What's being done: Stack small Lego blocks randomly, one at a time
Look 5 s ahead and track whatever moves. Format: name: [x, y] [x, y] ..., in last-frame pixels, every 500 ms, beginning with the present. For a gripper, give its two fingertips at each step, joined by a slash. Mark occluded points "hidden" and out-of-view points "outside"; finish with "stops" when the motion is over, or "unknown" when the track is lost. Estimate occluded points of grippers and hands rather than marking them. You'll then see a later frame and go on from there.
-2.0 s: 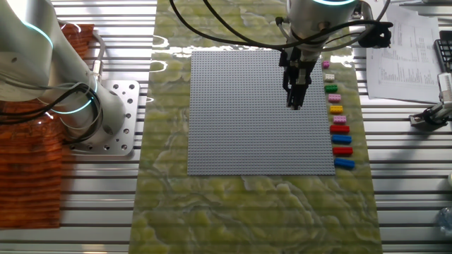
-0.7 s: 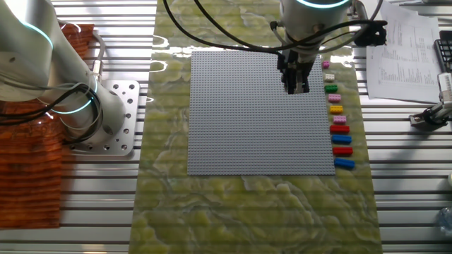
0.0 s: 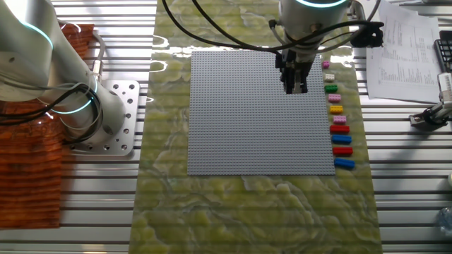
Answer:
gripper: [288, 89]/[288, 89] [288, 89]/[288, 89] [288, 89]/[288, 89] [288, 89]/[288, 89] [288, 89]/[288, 89] [288, 89]/[288, 89] [288, 89]/[288, 89] [288, 89]/[288, 89] [288, 91]/[288, 91] [288, 92]/[288, 92] [294, 97]/[294, 97]

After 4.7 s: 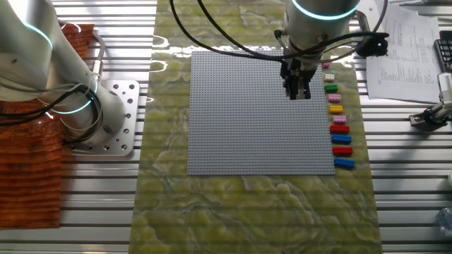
gripper: [289, 94]/[289, 94] [302, 101]/[302, 101] [317, 113]/[317, 113] [319, 122]/[319, 122] [320, 121]/[320, 121] [320, 121]/[320, 121] [314, 119]/[314, 119] [315, 119]/[315, 119] [331, 129]/[331, 132] [344, 148]/[345, 155] [349, 153]/[350, 161]

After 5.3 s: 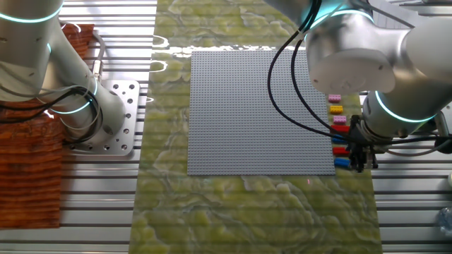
gripper: [349, 154]/[351, 161] [348, 152]/[351, 163] [348, 152]/[351, 163] [348, 152]/[351, 163] [349, 152]/[351, 163] [347, 142]/[350, 157] [342, 138]/[345, 153] [343, 141]/[345, 156] [341, 147]/[344, 161] [344, 155]/[346, 162] [347, 155]/[348, 162]

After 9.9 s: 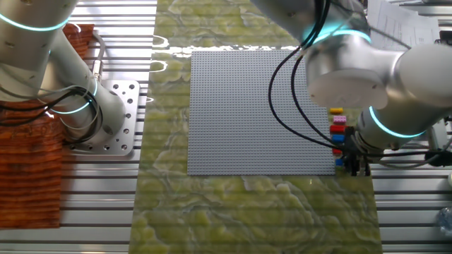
blue Lego brick: [345, 162] [327, 163] [326, 166] stops
gripper: [343, 160]/[344, 165] [324, 160]/[325, 165] [325, 165]/[325, 169] stops

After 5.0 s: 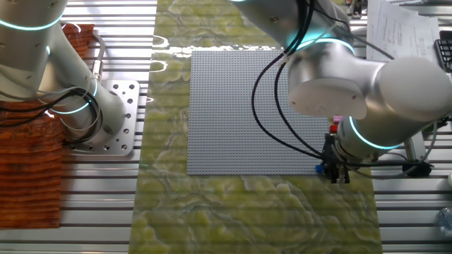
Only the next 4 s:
gripper: [324, 167]/[325, 172] [325, 162]/[327, 174] [326, 160]/[328, 174] [325, 168]/[325, 168] [322, 168]/[322, 168] [323, 168]/[323, 168] [323, 168]/[323, 168] [324, 156]/[324, 156] [318, 146]/[318, 146]

